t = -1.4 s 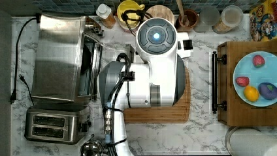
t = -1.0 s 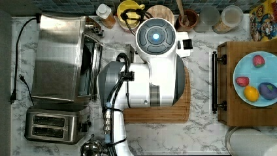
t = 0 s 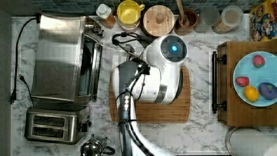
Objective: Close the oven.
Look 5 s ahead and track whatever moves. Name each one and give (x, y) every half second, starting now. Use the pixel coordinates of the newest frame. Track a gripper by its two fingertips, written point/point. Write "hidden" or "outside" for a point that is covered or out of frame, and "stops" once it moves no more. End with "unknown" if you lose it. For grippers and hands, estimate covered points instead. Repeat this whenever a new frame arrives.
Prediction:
glass toaster oven door: (113, 73) (113, 73) (113, 73) (113, 73) (113, 73) (113, 73) (113, 73) (112, 73) (112, 72) (108, 72) (101, 71)
gripper: (143, 65)/(139, 64) (142, 76)/(139, 75) (143, 76)/(141, 76) (141, 77)/(138, 77) (138, 80)/(136, 79) (137, 78)/(134, 77) (133, 78)/(131, 77) (131, 76)/(129, 75) (129, 76)/(127, 75) (124, 72)/(121, 72) (110, 67)/(106, 67)

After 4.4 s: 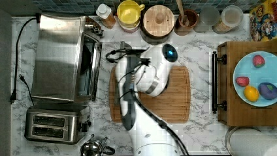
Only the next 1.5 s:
glass toaster oven door: (110, 72) (103, 71) (93, 70) (88, 69)
gripper: (126, 73)/(123, 73) (111, 67)/(108, 68) (98, 65)/(94, 66) (80, 71)/(76, 72)

